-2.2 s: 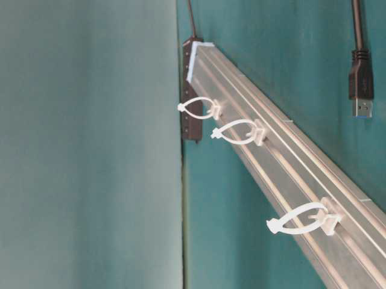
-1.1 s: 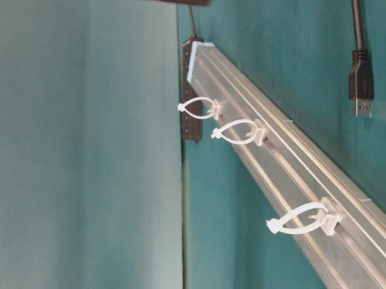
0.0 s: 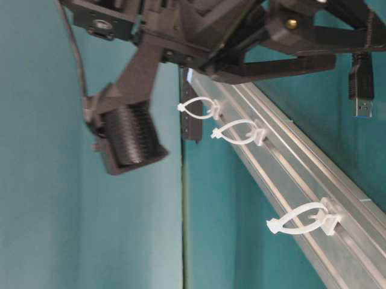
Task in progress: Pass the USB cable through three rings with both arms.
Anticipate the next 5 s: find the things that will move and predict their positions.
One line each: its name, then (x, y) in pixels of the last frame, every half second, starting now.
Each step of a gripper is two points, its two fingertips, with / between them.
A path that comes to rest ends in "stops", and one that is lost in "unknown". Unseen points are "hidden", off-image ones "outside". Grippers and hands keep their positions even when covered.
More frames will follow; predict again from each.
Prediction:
black USB cable: (361, 65) (363, 64) (363, 61) (223, 65) (89, 55) (65, 41) (101, 44) (134, 48) (152, 51) (171, 53) (178, 49)
left gripper: (385, 37)/(335, 61) (381, 32)/(353, 45) (377, 26)/(367, 30) (234, 42)/(228, 39) (100, 39)/(98, 34) (74, 25)/(73, 26) (107, 35)/(105, 40) (140, 49)/(138, 55) (161, 59)/(158, 65) (182, 69)/(179, 75) (184, 68)/(182, 75)

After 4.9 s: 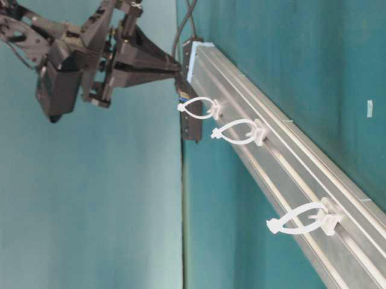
black USB cable: (176, 48) (189, 51) (197, 59) (199, 67) (203, 69) (203, 69) (204, 69) stops
left gripper: (182, 67)/(179, 74) (194, 71)/(191, 78) (202, 83)/(198, 90) (203, 93)/(198, 99) (207, 95)/(201, 102) stops
right gripper: outside outside outside (6, 278)/(2, 275) (76, 222)/(67, 220) (144, 159)/(138, 163) (198, 124)/(191, 127) (206, 117)/(198, 121) (212, 118)/(203, 121) (204, 118)/(200, 121) (204, 119)/(200, 122)

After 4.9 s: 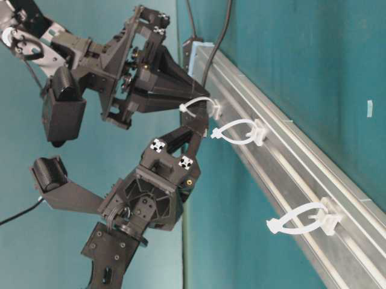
black USB cable: (206, 69) (206, 69) (211, 72) (209, 80) (206, 83) (206, 84) (207, 81) (209, 76) (211, 71) (212, 70) (210, 73)
left gripper: (210, 95)/(204, 101) (209, 93)/(200, 102) (205, 73)/(187, 97) (194, 85)/(172, 108) (198, 108)/(177, 126) (200, 116)/(191, 123) (203, 116)/(197, 122) (214, 108)/(208, 114) (228, 101)/(221, 108) (232, 97)/(225, 105) (236, 103)/(228, 111)
right gripper: (204, 119)/(200, 122) (203, 119)/(200, 122) (211, 125)/(207, 127) (207, 140)/(203, 141) (190, 142)/(186, 144) (188, 143)/(184, 144) (190, 157)/(185, 160) (184, 199)/(179, 204) (150, 266)/(142, 262) outside outside

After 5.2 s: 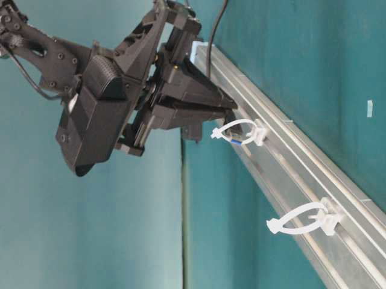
black USB cable: (209, 75) (206, 83) (209, 92) (208, 92) (208, 92) (208, 92) (208, 92) (208, 92) (209, 92) (212, 100) (216, 112)
left gripper: (237, 107)/(230, 114) (244, 113)/(238, 121) (246, 127)/(237, 134) (245, 127)/(236, 134) (244, 126)/(235, 134) (244, 126)/(235, 134) (244, 126)/(235, 134) (245, 125)/(236, 133) (246, 122)/(238, 131) (241, 116)/(223, 133) (229, 119)/(200, 145)
right gripper: outside outside outside (150, 222)/(164, 228) (234, 167)/(224, 177) (249, 152)/(232, 160) (246, 146)/(232, 153) (240, 146)/(233, 150) (240, 152)/(235, 153) (247, 168)/(241, 169) (243, 191)/(236, 192)

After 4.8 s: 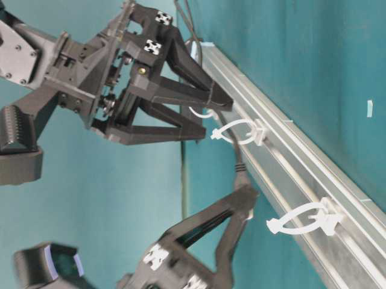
black USB cable: (216, 112) (215, 111) (215, 111) (217, 111) (220, 112) (223, 113) (226, 119) (229, 125) (232, 130) (238, 136) (247, 146)
left gripper: (232, 105)/(205, 133) (223, 145)/(192, 167) (236, 155)/(215, 169) (240, 158)/(224, 169) (244, 160)/(233, 169) (250, 163)/(243, 170) (263, 168)/(256, 176) (277, 173)/(269, 182) (290, 178)/(282, 187) (300, 184)/(292, 193) (313, 197)/(304, 206)
right gripper: (253, 188)/(247, 189) (223, 197)/(217, 198) (221, 198)/(215, 199) outside outside outside outside outside outside outside outside

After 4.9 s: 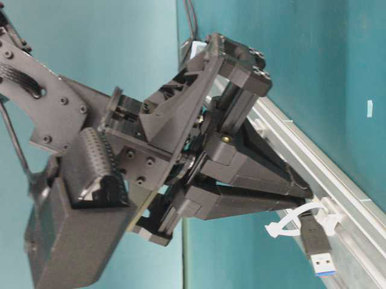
black USB cable: (246, 144) (249, 152) (249, 153) (249, 153) (249, 152) (250, 152) (250, 152) (249, 153) (249, 154) (251, 154) (254, 154)
left gripper: (312, 194)/(304, 204) (313, 206)/(302, 216) (313, 207)/(302, 216) (313, 206)/(302, 216) (314, 205)/(303, 215) (315, 204)/(305, 214) (315, 205)/(304, 215) (314, 206)/(303, 216) (310, 205)/(299, 215) (303, 193)/(290, 209) (304, 184)/(277, 212)
right gripper: outside outside outside (295, 270)/(280, 274) (316, 257)/(298, 262) (336, 246)/(315, 250) (337, 247)/(317, 252) (338, 249)/(317, 253) (334, 252)/(313, 256) (330, 258)/(310, 261) (327, 262)/(308, 265)

